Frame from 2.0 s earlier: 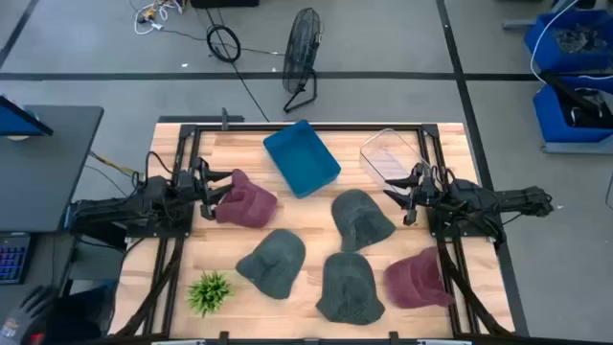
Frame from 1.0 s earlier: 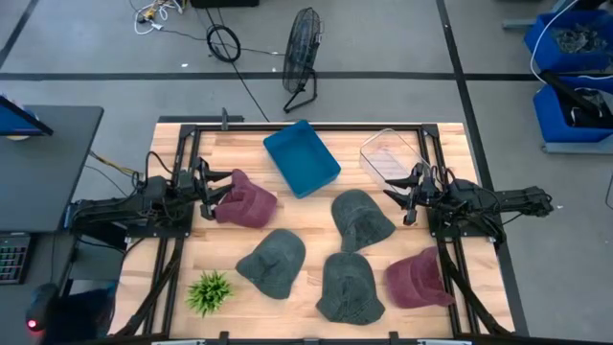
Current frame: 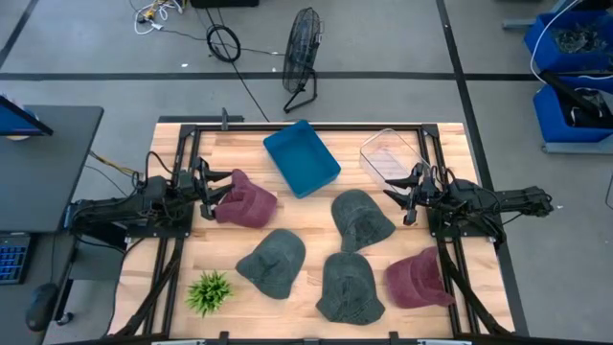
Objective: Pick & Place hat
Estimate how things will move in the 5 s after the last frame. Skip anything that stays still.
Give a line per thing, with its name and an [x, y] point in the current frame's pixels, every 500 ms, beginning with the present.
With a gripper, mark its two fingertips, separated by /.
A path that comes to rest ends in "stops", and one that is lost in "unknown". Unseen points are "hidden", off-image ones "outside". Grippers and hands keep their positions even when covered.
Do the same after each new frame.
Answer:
dark green cap: [361, 219] [361, 219] [361, 219] [361, 219] [361, 219] [361, 219] [361, 219] [361, 219] [361, 219] [361, 219] [339, 195]
robot's left gripper: [232, 174]/[234, 184] [233, 174]/[234, 184] [232, 173]/[234, 184] [232, 174]/[234, 184] [230, 170]/[232, 181] [226, 167]/[227, 179] [239, 160]/[242, 170] [236, 154]/[241, 164] [235, 145]/[240, 155] [243, 138]/[249, 148] [245, 140]/[251, 150]
robot's right gripper: [383, 191]/[385, 182] [383, 191]/[385, 182] [383, 191]/[385, 182] [383, 191]/[385, 182] [383, 191]/[385, 182] [385, 191]/[385, 184] [384, 188]/[384, 181] [391, 175]/[392, 168] [367, 191]/[368, 182] [363, 218]/[363, 209] [360, 211]/[360, 209]

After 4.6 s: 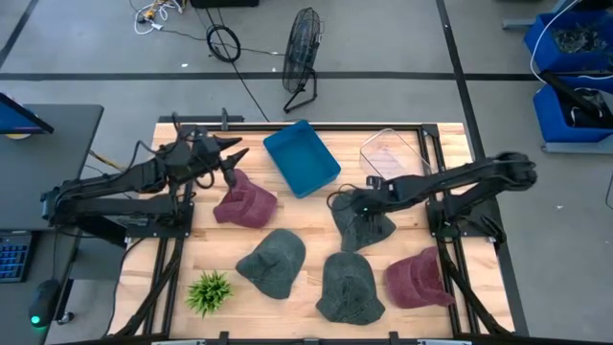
dark green cap: [361, 219] [333, 189] [306, 158] [292, 143] [299, 149] [302, 152] stops
dark green cap: [274, 264] [274, 264] [274, 264] [274, 264] [274, 264] [274, 264] [274, 264] [274, 264] [274, 264] [275, 250] [281, 243]
robot's left gripper: [243, 138]/[250, 148] [245, 140]/[251, 149] [244, 139]/[251, 148] [244, 140]/[250, 150] [244, 140]/[250, 150] [244, 140]/[250, 150] [244, 144]/[250, 153] [260, 203]/[258, 213] [261, 245]/[258, 255] [267, 240]/[266, 252] [272, 235]/[272, 236]
robot's right gripper: [362, 213]/[362, 204] [359, 209]/[359, 208] [312, 153]/[312, 153] [300, 138]/[300, 138] [307, 144]/[307, 141] [311, 145]/[308, 137] [300, 171]/[297, 163] [294, 213]/[292, 203] [295, 211]/[294, 201] [295, 211]/[294, 201] [290, 216]/[290, 206]

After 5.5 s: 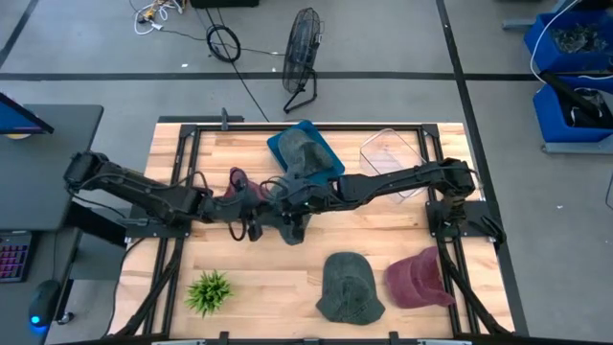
dark green cap: [289, 211] [295, 205] [304, 195] [313, 168] [310, 162] [306, 159] stops
robot's left gripper: [275, 205]/[275, 205] [279, 204]/[279, 204] [276, 204]/[277, 207] [272, 187]/[276, 197] [267, 173]/[271, 181] [264, 173]/[269, 182] [264, 173]/[269, 181] [264, 173]/[269, 181] [259, 167]/[264, 176] [258, 171]/[263, 181] [258, 172]/[263, 181]
robot's right gripper: [274, 215]/[275, 205] [285, 200]/[287, 191] [293, 196]/[293, 195] [313, 158]/[313, 158] [299, 157]/[299, 157] [295, 157]/[294, 156] [299, 152]/[297, 148] [300, 151]/[296, 142] [299, 151]/[298, 139] [323, 187]/[322, 176] [344, 234]/[344, 225]

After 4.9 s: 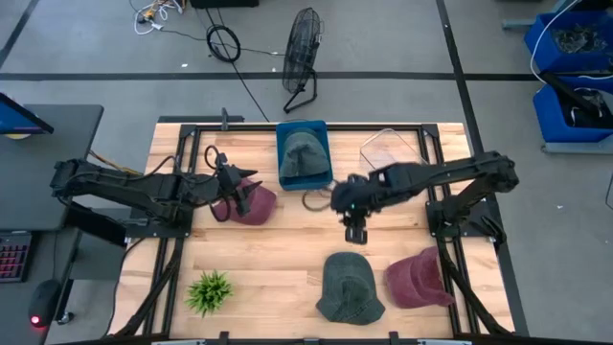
dark green cap: [350, 289] [350, 289] [350, 289] [351, 287] [344, 267] [327, 215] [310, 163] [303, 149] [305, 155] stops
robot's left gripper: [258, 172]/[263, 181] [258, 172]/[263, 181] [258, 172]/[263, 181] [258, 172]/[263, 181] [258, 172]/[263, 181] [258, 172]/[263, 181] [258, 170]/[263, 179] [258, 171]/[263, 180] [258, 172]/[263, 179] [258, 172]/[263, 178] [278, 165]/[281, 168]
robot's right gripper: [341, 223]/[342, 213] [349, 271]/[349, 262] [354, 285]/[353, 276] [355, 277]/[355, 271] [349, 278]/[349, 277] [325, 189]/[325, 189] [310, 134]/[310, 133] [310, 141]/[310, 140] [313, 149]/[313, 144] [320, 150]/[320, 141] [326, 153]/[327, 148]

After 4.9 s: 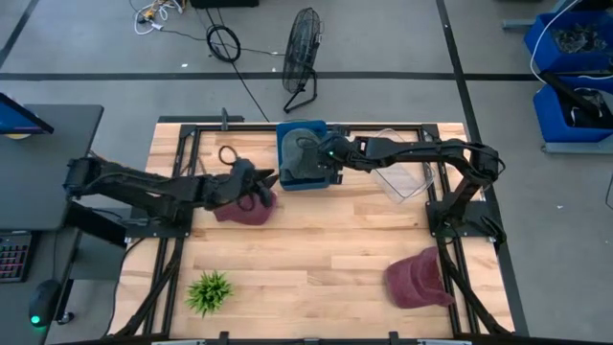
maroon cap: [245, 199] [245, 199] [245, 199] [245, 199] [245, 199] [245, 199] [245, 199] [245, 199] [245, 199] [258, 194] [280, 185]
robot's left gripper: [275, 170]/[280, 174] [283, 159]/[283, 159] [289, 164]/[289, 164] [291, 161]/[291, 161] [280, 161]/[280, 161] [281, 197]/[281, 197] [273, 222]/[273, 222] [254, 205]/[258, 210] [243, 195]/[251, 197] [243, 197]/[248, 199] [266, 195]/[266, 195]
robot's right gripper: [325, 156]/[326, 147] [326, 157]/[326, 157] [317, 161]/[317, 161] [316, 161]/[316, 161] [331, 154]/[331, 154] [345, 186]/[345, 185] [348, 207]/[348, 206] [362, 232]/[361, 222] [369, 239]/[367, 228] stops

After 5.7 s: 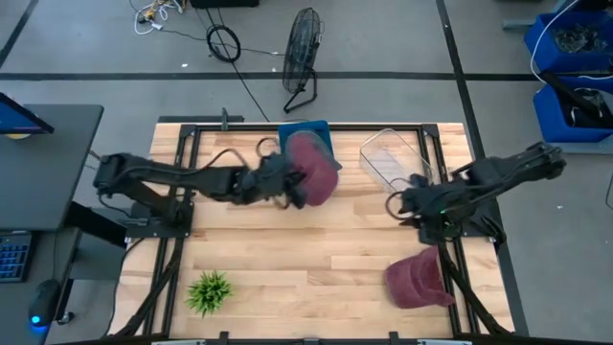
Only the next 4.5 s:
maroon cap: [310, 172] [362, 150] [395, 141] [403, 150] [396, 167] [392, 166] stops
robot's left gripper: [305, 174]/[305, 174] [359, 150]/[359, 150] [394, 144]/[394, 144] [397, 154]/[397, 154] [389, 168]/[389, 170] [381, 163]/[386, 168] [372, 163]/[377, 171] [333, 154]/[338, 162] [318, 154]/[322, 162] [317, 152]/[322, 160]
robot's right gripper: [399, 225]/[398, 214] [412, 215]/[412, 204] [408, 206]/[409, 196] [408, 206]/[409, 196] [408, 206]/[409, 196] [408, 207]/[409, 196] [404, 209]/[406, 198] [423, 245]/[426, 236] [419, 275]/[425, 267] [421, 287]/[428, 279]

